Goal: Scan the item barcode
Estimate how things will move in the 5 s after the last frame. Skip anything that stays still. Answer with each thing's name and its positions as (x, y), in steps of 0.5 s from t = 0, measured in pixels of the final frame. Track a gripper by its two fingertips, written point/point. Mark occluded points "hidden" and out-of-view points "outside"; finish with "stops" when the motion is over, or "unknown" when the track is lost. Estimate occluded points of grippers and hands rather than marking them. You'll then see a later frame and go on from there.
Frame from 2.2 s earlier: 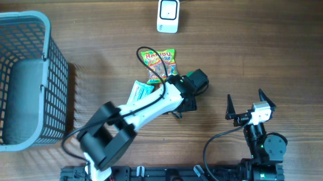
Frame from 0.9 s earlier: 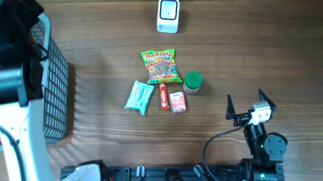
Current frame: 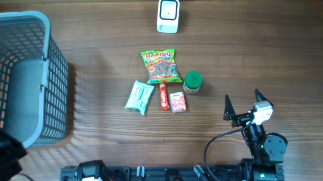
green-lidded jar: (192, 82) (192, 82) (192, 82) (192, 82) (192, 82) (193, 83) (194, 83) (196, 83) (197, 83) stops
robot's left gripper: outside outside/(17, 85) outside/(0, 157) outside/(18, 151) outside/(33, 148) outside/(32, 149) outside/(32, 149) outside/(32, 149) outside/(32, 149) outside/(32, 149) outside/(34, 145)
robot's right gripper: (227, 95)/(254, 90) (217, 104)/(236, 91) (233, 69)/(258, 73) (208, 60)/(224, 82) (194, 64)/(199, 88) (187, 77)/(192, 96) (186, 76)/(199, 86) (189, 71)/(214, 73) (188, 78)/(209, 90) (186, 80)/(203, 92) (191, 80)/(208, 95)

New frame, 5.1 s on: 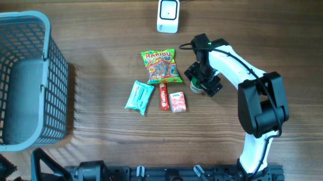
green-lidded jar: (199, 83) (197, 80) (198, 79) (198, 79) (198, 80) (193, 79) (182, 83) (176, 78) (180, 44) (183, 9) (176, 5)
robot's left gripper: outside/(34, 144) outside/(34, 145) outside/(33, 145) outside/(33, 145) outside/(25, 137) (31, 111)/(65, 100) (78, 101)/(106, 100) (83, 102)/(109, 100) (87, 99)/(114, 102) stops
robot's right gripper: (192, 80)/(209, 95) (188, 83)/(207, 84) (193, 65)/(215, 80) (194, 66)/(204, 88) (193, 76)/(199, 89) (185, 76)/(197, 85) (173, 78)/(187, 87) (167, 82)/(179, 90) (165, 41)/(177, 44) (178, 5)/(193, 5) (165, 3)/(180, 0)

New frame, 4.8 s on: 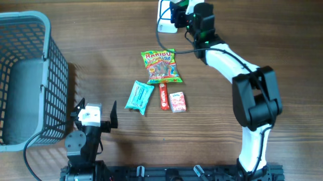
green-lidded jar: (179, 5) (173, 6) hidden hidden hidden (302, 71) stops
Haribo candy bag: (161, 66) (161, 66) (161, 66) (161, 66) (161, 66) (161, 66) (161, 66) (163, 66) (173, 65) (183, 53) (191, 23)
red Nescafe stick sachet: (163, 92) (163, 92) (163, 92) (163, 92) (163, 92) (163, 92) (163, 92) (163, 93) (162, 98) (162, 101) (162, 101)
robot's right gripper: (170, 3)/(185, 1) (166, 5)/(180, 3) outside (293, 44)/(308, 53) (291, 68)/(304, 81) (306, 34)/outside (166, 53)/(188, 48) (148, 68)/(168, 60) (164, 73)/(165, 73) (184, 68)/(184, 68) (188, 25)/(189, 25)

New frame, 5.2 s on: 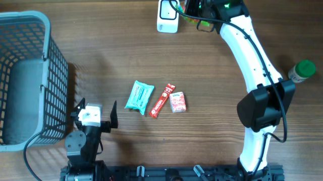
Haribo candy bag: (194, 13) (177, 3) (183, 4) (220, 12) (278, 37) (308, 46) (317, 61) stops
robot's right gripper: (191, 3)/(191, 3) outside outside (225, 6)/(226, 6) (288, 38)/(288, 39) (311, 45)/(311, 46) outside (226, 31)/(252, 40) (172, 86)/(191, 102) (167, 97)/(178, 116) (170, 102)/(180, 110)

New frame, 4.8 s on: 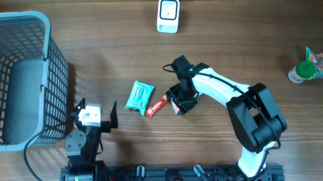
small pink packet: (179, 105) (177, 101) (177, 99) (177, 99) (177, 99) (178, 87) (179, 73) (180, 59) (175, 36) (170, 12) (171, 4)
robot's right gripper: (169, 102)/(178, 113) (170, 95)/(180, 110) (156, 76)/(175, 88) (174, 82)/(193, 74) (172, 93)/(184, 87) (177, 96)/(178, 95) (189, 84)/(190, 85) (185, 53)/(186, 54) (178, 9)/(179, 9) (174, 5)/(174, 5) (176, 2)/(177, 2)

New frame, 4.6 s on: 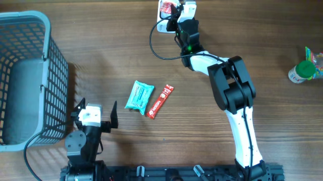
red Nescafe stick sachet: (160, 102) (160, 102) (160, 102) (160, 102) (160, 102) (160, 102) (160, 102) (159, 102) (155, 106) (150, 106) (154, 97)
small pink packet: (169, 7) (172, 3) (175, 1) hidden hidden (281, 50) stops
robot's right gripper: (174, 6)/(175, 6) (175, 3)/(176, 3) outside (289, 34)/(290, 35) (249, 34)/(273, 41) (159, 73)/(180, 81) (160, 99)/(168, 106) (156, 95)/(164, 102) (154, 110)/(154, 110) (154, 113)/(154, 113) (149, 87)/(149, 87)

